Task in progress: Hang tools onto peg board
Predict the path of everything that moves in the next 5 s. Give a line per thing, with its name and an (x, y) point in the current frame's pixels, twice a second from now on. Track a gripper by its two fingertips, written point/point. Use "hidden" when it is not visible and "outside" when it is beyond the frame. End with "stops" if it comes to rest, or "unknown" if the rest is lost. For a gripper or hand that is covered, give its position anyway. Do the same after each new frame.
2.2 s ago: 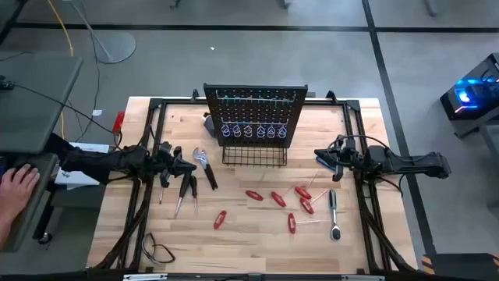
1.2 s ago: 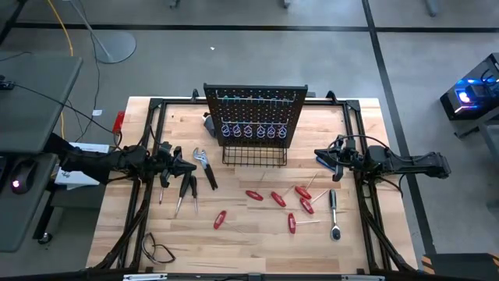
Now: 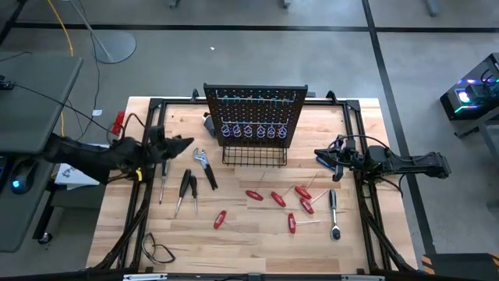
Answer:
ratchet wrench: (334, 215) (334, 215) (334, 215) (334, 215) (334, 215) (334, 215) (334, 215) (334, 212) (320, 192) (283, 165) (263, 153)
robot's left gripper: (196, 141)/(195, 141) (225, 130)/(225, 130) (196, 99)/(196, 99) (178, 97)/(178, 97) (174, 116)/(174, 116) (175, 115)/(175, 115) (187, 119)/(187, 119) stops
robot's right gripper: (314, 151)/(314, 151) (314, 151)/(314, 151) (351, 116)/(351, 116) (292, 144)/(292, 144) (305, 189)/(309, 186) (330, 201)/(342, 195) (323, 200)/(336, 199) (330, 198)/(334, 197) (305, 184)/(309, 182) (288, 142)/(290, 144) (266, 140)/(266, 143)

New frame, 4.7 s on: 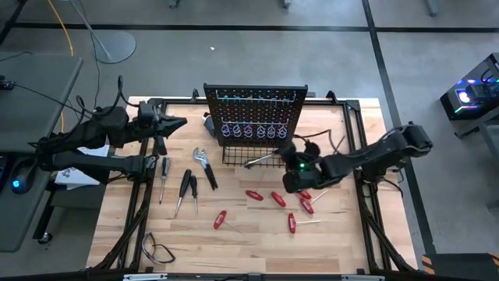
ratchet wrench: (271, 156) (259, 151) (257, 157) stops
red T-handle hex key: (306, 189) (306, 189) (306, 189) (306, 189) (306, 189) (306, 189) (306, 189) (305, 190) (303, 190) (295, 176) (284, 143)
robot's left gripper: (188, 120)/(188, 120) (188, 121)/(188, 121) (188, 122)/(188, 122) (188, 122)/(188, 122) (187, 139)/(187, 141) (185, 157)/(188, 163) (186, 157)/(189, 164) (186, 156)/(189, 163) (189, 155)/(191, 162) (200, 153)/(201, 160) (228, 149)/(227, 159)
robot's right gripper: (278, 146)/(280, 148) (263, 141)/(264, 144) (259, 142)/(264, 153) (265, 163)/(276, 163) (294, 194)/(303, 185) (311, 193)/(307, 178) (308, 189)/(303, 180) (308, 187)/(307, 185) (308, 190)/(308, 190) (297, 186)/(297, 186) (278, 145)/(278, 145)

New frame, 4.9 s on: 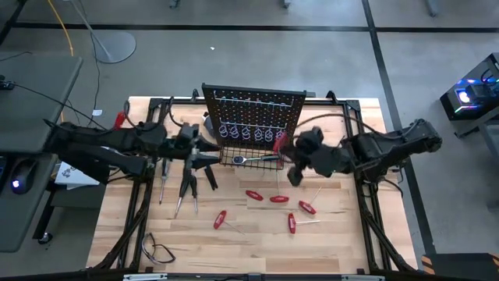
red T-handle hex key: (284, 145) (286, 126) (286, 123) (285, 120) (282, 122) (280, 126) (276, 133) stops
robot's left gripper: (224, 150)/(223, 159) (232, 147)/(231, 157) (218, 136)/(218, 146) (217, 137)/(217, 148) (217, 139)/(217, 149) (217, 140)/(217, 150) (217, 142)/(217, 152) (216, 140)/(217, 150) (216, 139)/(217, 149) (216, 139)/(217, 150) (215, 132)/(217, 143)
robot's right gripper: (280, 151)/(280, 151) (282, 127)/(282, 127) (282, 122)/(282, 122) (283, 119)/(283, 119) (280, 122)/(280, 122) (278, 126)/(280, 125) (275, 128)/(285, 124) (285, 126)/(296, 121) (269, 140)/(273, 130) (274, 139)/(275, 128) (280, 135)/(283, 124)

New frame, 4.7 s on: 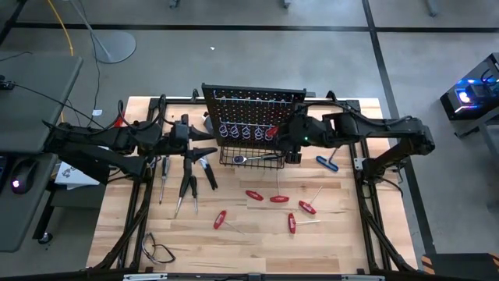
robot's right gripper: (276, 137)/(278, 126) (280, 133)/(283, 123) (283, 130)/(284, 121) (283, 131)/(283, 122) (280, 127)/(277, 119) (279, 120)/(279, 119) (283, 116)/(283, 116) (286, 111)/(286, 111) (284, 124)/(284, 124) (270, 122)/(281, 120) (271, 124)/(282, 124)

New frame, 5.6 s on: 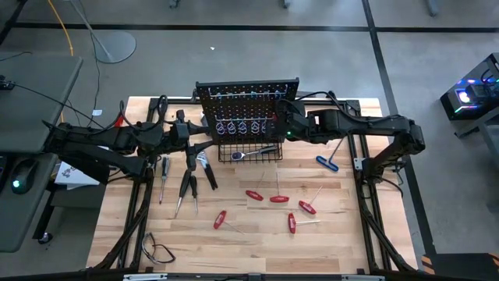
red T-handle hex key: (275, 126) (279, 121) (285, 119) (290, 117) (287, 121) (284, 124) (282, 125) stops
robot's left gripper: (213, 130)/(216, 141) (213, 129)/(216, 139) (213, 129)/(216, 140) (212, 130)/(215, 140) (212, 130)/(215, 140) (212, 131)/(215, 141) (209, 143)/(210, 153) (207, 177)/(207, 185) (210, 200)/(211, 208) (205, 197)/(202, 206) (204, 194)/(203, 203)
robot's right gripper: (275, 125)/(279, 124) (279, 123)/(281, 123) (289, 117)/(290, 117) (291, 116)/(293, 116) (287, 120)/(289, 119) (281, 122)/(291, 117) (287, 139)/(296, 132) (303, 177)/(313, 169) (309, 200)/(321, 194) (307, 202)/(319, 206) (307, 204)/(316, 208)

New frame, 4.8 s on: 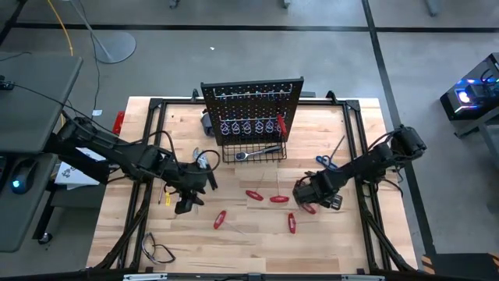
red T-handle hex key: (279, 194) (279, 194) (279, 194) (279, 194) (278, 196) (275, 199) (271, 203) stops
red T-handle hex key: (310, 204) (313, 212) (304, 204) (295, 197) (290, 193) (289, 192) (288, 192) (287, 192) (287, 192) (277, 180) (262, 156)
robot's left gripper: (204, 194)/(203, 203) (206, 191)/(205, 200) (206, 176)/(206, 185) (204, 164)/(204, 173) (222, 170)/(222, 181) (235, 185)/(233, 195) (233, 185)/(232, 195) (233, 186)/(232, 196) (231, 185)/(230, 195) (219, 159)/(219, 170) (227, 155)/(226, 163)
robot's right gripper: (308, 198)/(319, 203) (316, 205)/(317, 205) (315, 199)/(315, 199) (299, 193)/(299, 193) (288, 185)/(288, 185) (285, 192)/(285, 192) (282, 189)/(288, 187) (285, 192)/(293, 189) (294, 191)/(294, 191) (288, 186)/(288, 186) (252, 158)/(252, 158)

